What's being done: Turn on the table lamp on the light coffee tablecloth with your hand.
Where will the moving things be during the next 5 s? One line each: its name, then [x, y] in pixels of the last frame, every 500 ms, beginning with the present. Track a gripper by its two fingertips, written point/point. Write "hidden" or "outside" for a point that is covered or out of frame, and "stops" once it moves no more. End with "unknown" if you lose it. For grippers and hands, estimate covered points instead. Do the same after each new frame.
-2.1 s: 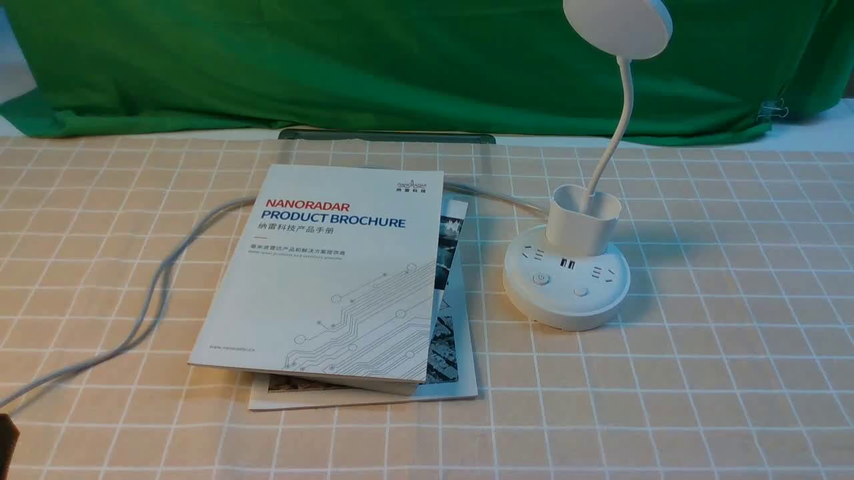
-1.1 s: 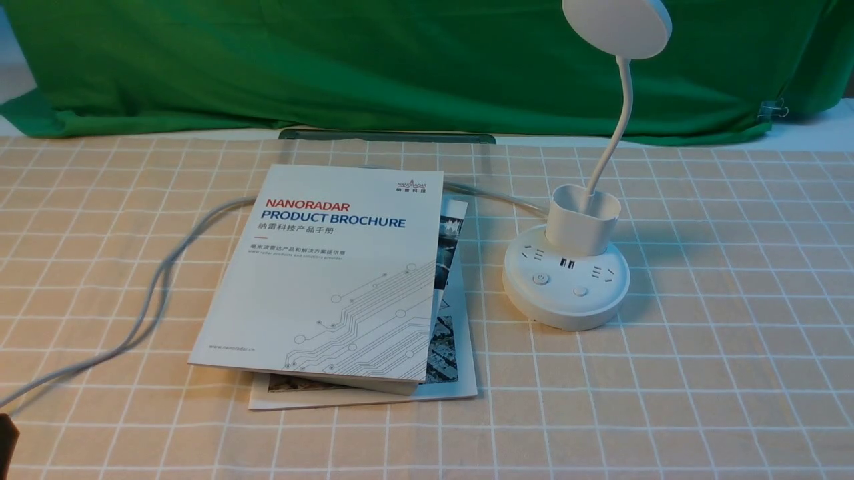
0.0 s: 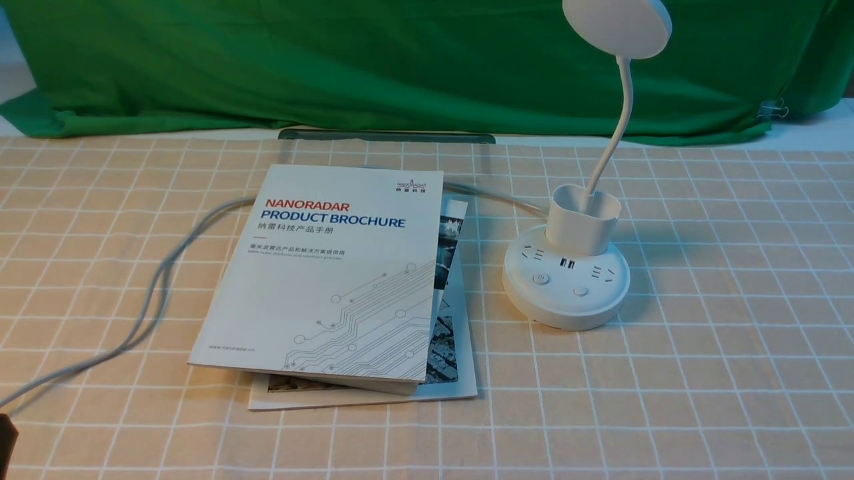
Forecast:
robot's right gripper: outside outside outside [644, 254]/[646, 252] [585, 280]/[588, 278] [581, 281]/[583, 280] [580, 290]/[582, 288] [582, 276]/[584, 275] [582, 271]/[584, 269] [581, 284]/[583, 282] [582, 278]/[584, 277]

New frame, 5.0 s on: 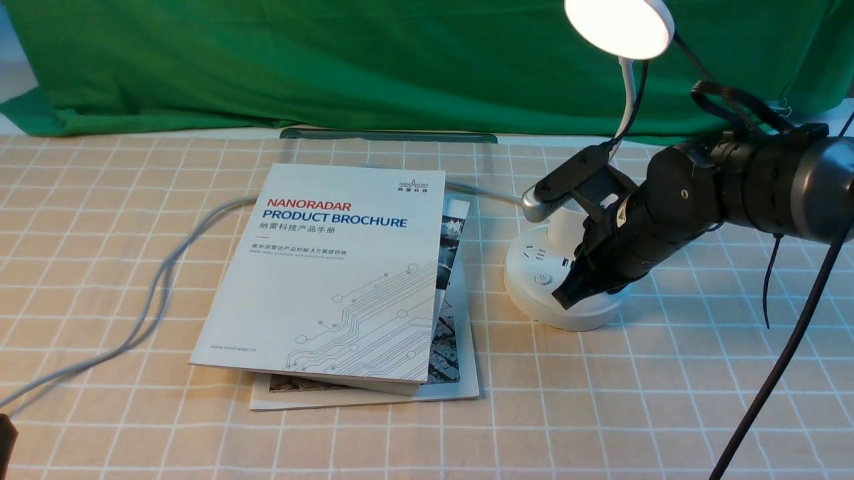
robot's right gripper: [582, 278]/[584, 277] [603, 255]/[606, 253] [755, 209]/[760, 206] outside outside outside outside outside outside stops

